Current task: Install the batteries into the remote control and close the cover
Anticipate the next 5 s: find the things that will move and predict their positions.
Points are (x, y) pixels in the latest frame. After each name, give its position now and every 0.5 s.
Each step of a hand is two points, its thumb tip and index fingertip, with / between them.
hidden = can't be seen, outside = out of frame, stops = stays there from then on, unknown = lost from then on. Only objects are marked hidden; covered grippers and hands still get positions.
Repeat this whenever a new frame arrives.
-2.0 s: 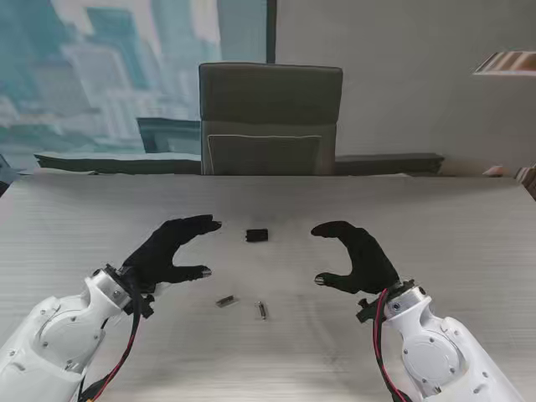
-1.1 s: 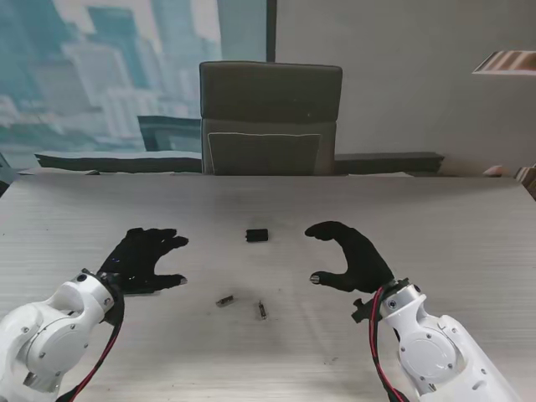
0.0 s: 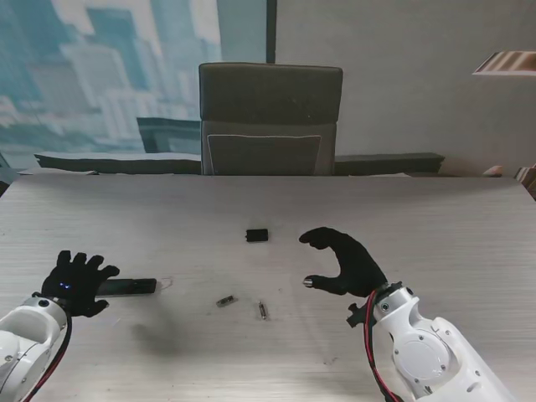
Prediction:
black remote control: (124, 287) (124, 287) (124, 287) (134, 285) (143, 282) (181, 272) (209, 265) (212, 265) stops
left black-gloved robot hand: (107, 304)/(118, 271) (112, 303)/(123, 271) (114, 299)/(125, 272) (125, 296)/(137, 268) (137, 292)/(150, 265) (175, 279)/(188, 254) (203, 270)/(216, 247) (203, 274)/(216, 251) (202, 278)/(213, 253) (201, 279)/(212, 255) (198, 280)/(211, 256)
right black-gloved robot hand: (305, 282)/(300, 240) (302, 283)/(298, 242) (303, 280)/(299, 240) (303, 276)/(300, 239) (303, 273)/(301, 238) (299, 272)/(297, 239) (295, 271)/(292, 241) (291, 274)/(289, 245) (289, 280)/(285, 254) (285, 295)/(272, 280) (272, 307)/(256, 302)

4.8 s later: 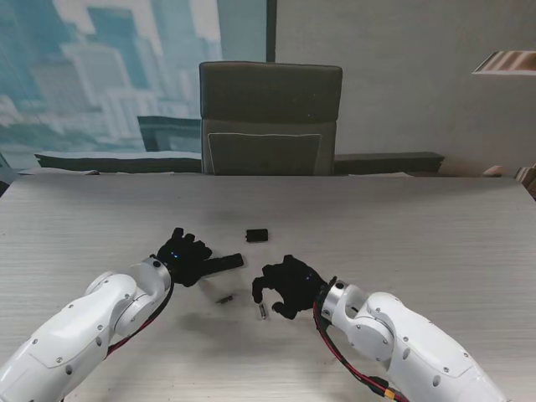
small cylindrical battery: (262, 310) (262, 310) (263, 309) (264, 306) (262, 297) (255, 280) (247, 271) (242, 270) (240, 270) stops
right black-gloved robot hand: (274, 307)/(257, 301) (268, 307)/(253, 305) (266, 308)/(256, 306) (266, 306)/(261, 303) (264, 297)/(262, 294) (257, 281)/(256, 276) (250, 273)/(247, 267) (245, 272)/(242, 265) (241, 272)/(239, 265) (238, 272)/(236, 265) (236, 271)/(234, 265)

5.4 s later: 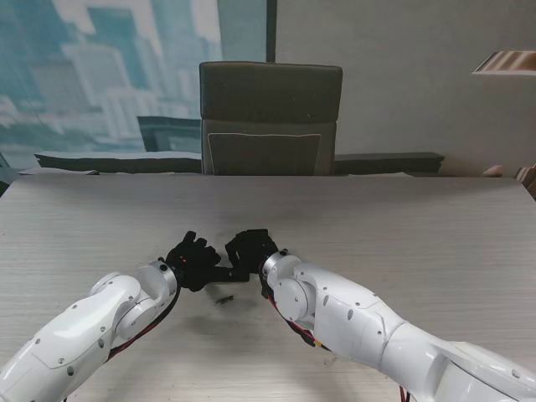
right black-gloved robot hand: (237, 271)/(234, 265) (234, 271)/(232, 264) (233, 272)/(231, 262) (239, 275)/(234, 262) (250, 281)/(239, 267) (246, 278)/(241, 267) (247, 278)/(243, 266) (245, 277)/(242, 266) (242, 276)/(239, 265) (238, 277)/(234, 263) (236, 275)/(234, 261)

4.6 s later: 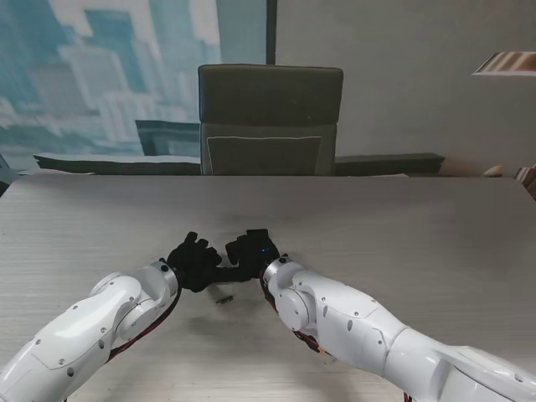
left black-gloved robot hand: (205, 285)/(220, 261) (205, 287)/(218, 263) (205, 290)/(215, 265) (204, 292)/(212, 266) (197, 292)/(204, 267) stops
right black-gloved robot hand: (237, 277)/(233, 263) (236, 274)/(234, 260) (235, 271)/(235, 257) (234, 268)/(236, 254) (233, 267)/(235, 254) (233, 264)/(238, 252) (237, 261)/(244, 252) stops

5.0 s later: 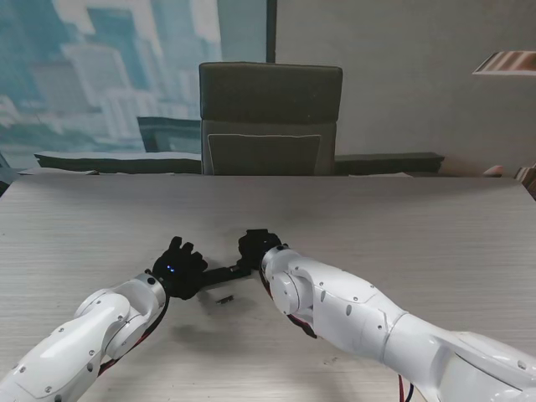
small cylindrical battery: (224, 301) (224, 301) (224, 301) (224, 301) (224, 301) (224, 301) (224, 301) (225, 301) (227, 285) (229, 274) (232, 268)
right black-gloved robot hand: (238, 264)/(243, 255) (235, 266)/(239, 256) (232, 268)/(236, 257) (230, 272)/(233, 260) (227, 291)/(224, 269) (226, 310)/(223, 299) (227, 307)/(222, 298) (226, 306)/(222, 298) (231, 289)/(224, 280) (233, 278)/(227, 269) (233, 272)/(230, 264)

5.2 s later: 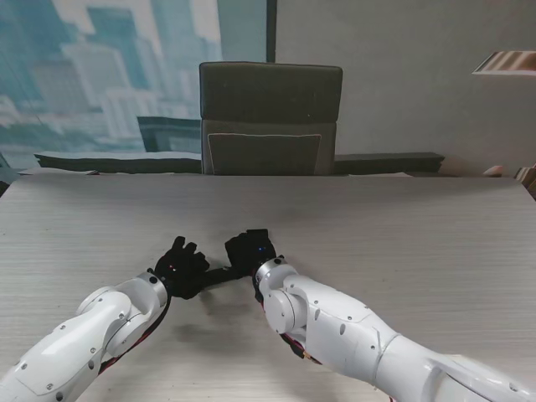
right black-gloved robot hand: (233, 271)/(231, 263) (229, 270)/(235, 262) (225, 266)/(242, 255) (222, 262)/(247, 254) (222, 261)/(248, 253) (218, 265)/(241, 255) (221, 265)/(240, 255) (226, 266)/(241, 255) (226, 266)/(242, 255) (227, 268)/(241, 255) (232, 268)/(242, 255)

